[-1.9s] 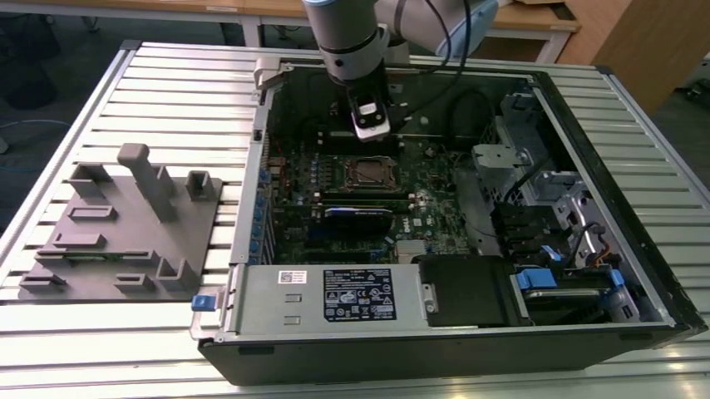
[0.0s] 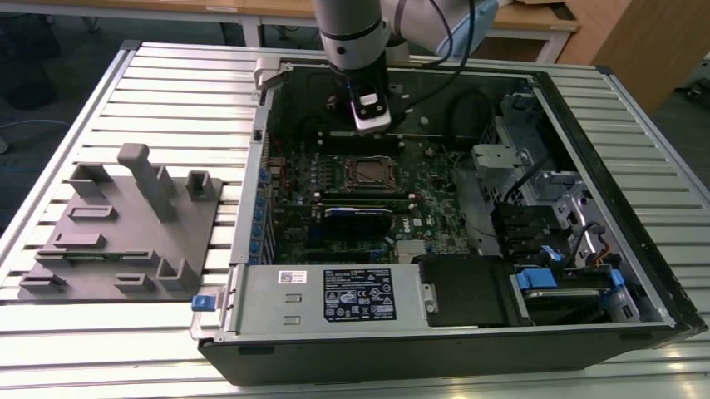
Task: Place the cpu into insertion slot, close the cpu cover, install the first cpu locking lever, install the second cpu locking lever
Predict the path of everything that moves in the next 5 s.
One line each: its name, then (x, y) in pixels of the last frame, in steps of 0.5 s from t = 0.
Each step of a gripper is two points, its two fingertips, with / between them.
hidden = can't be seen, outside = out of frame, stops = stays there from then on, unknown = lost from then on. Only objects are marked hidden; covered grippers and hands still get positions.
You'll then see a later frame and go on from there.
gripper: (372, 151)/(372, 151) (367, 155)/(367, 155) (362, 158)/(362, 158) (361, 159)/(361, 159) (363, 159)/(363, 159) (370, 159)/(370, 159) (372, 160)/(372, 160) (372, 160)/(371, 160) (372, 161)/(371, 161) (372, 164)/(372, 164) (372, 168)/(372, 168)

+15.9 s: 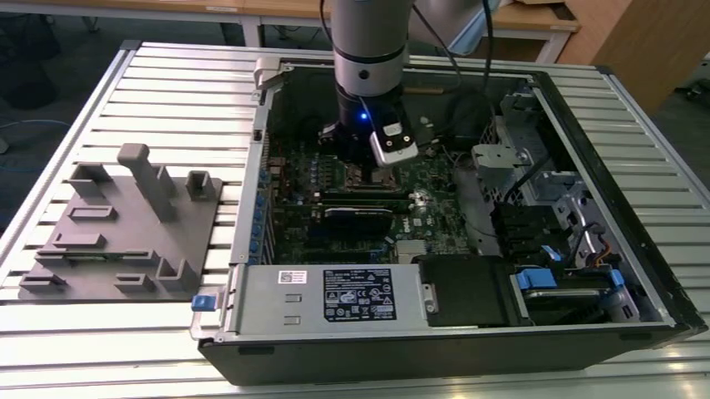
gripper: (367, 186)/(367, 186) (363, 188)/(363, 188) (362, 190)/(361, 190) (359, 191)/(359, 191) (359, 192)/(358, 192) (358, 193)/(357, 193) (353, 194)/(353, 194) (351, 195)/(351, 195) (351, 195)/(351, 195) (352, 194)/(351, 194) (352, 189)/(352, 189)

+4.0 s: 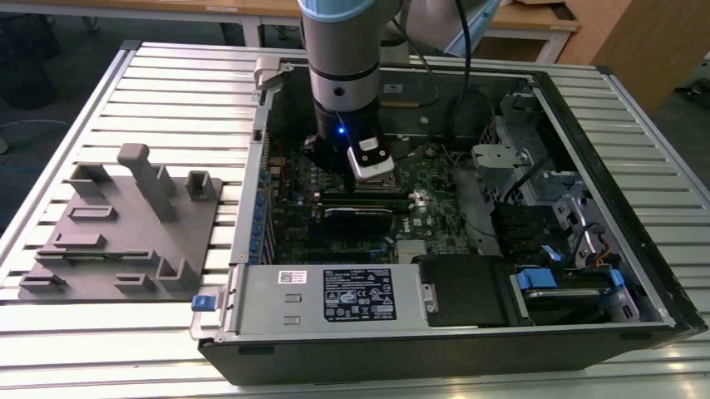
gripper: (351, 195)/(351, 195) (352, 194)/(351, 194) (352, 189)/(352, 189) (353, 182)/(353, 182) (353, 178)/(353, 178) (355, 178)/(354, 178) (359, 174)/(359, 174) (361, 169)/(361, 169) (368, 168)/(368, 168) stops

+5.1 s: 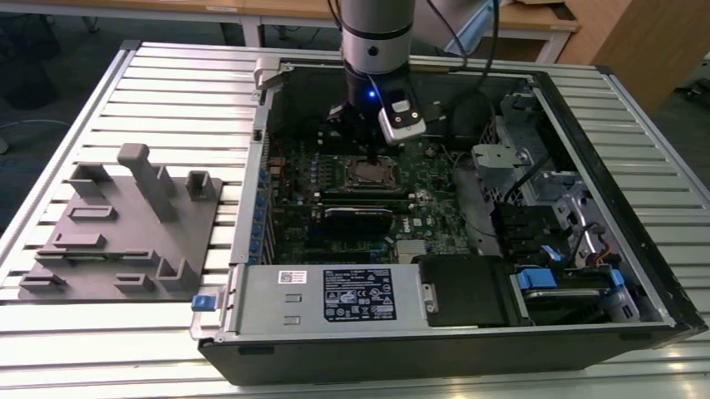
gripper: (373, 168)/(372, 168) (373, 167)/(372, 167) (373, 167)/(373, 167) (373, 167)/(373, 167) (373, 169)/(373, 169) (374, 174)/(374, 174) (374, 178)/(374, 178) (373, 181)/(373, 181) (372, 183)/(372, 183) (368, 185)/(368, 185) (363, 187)/(363, 187)

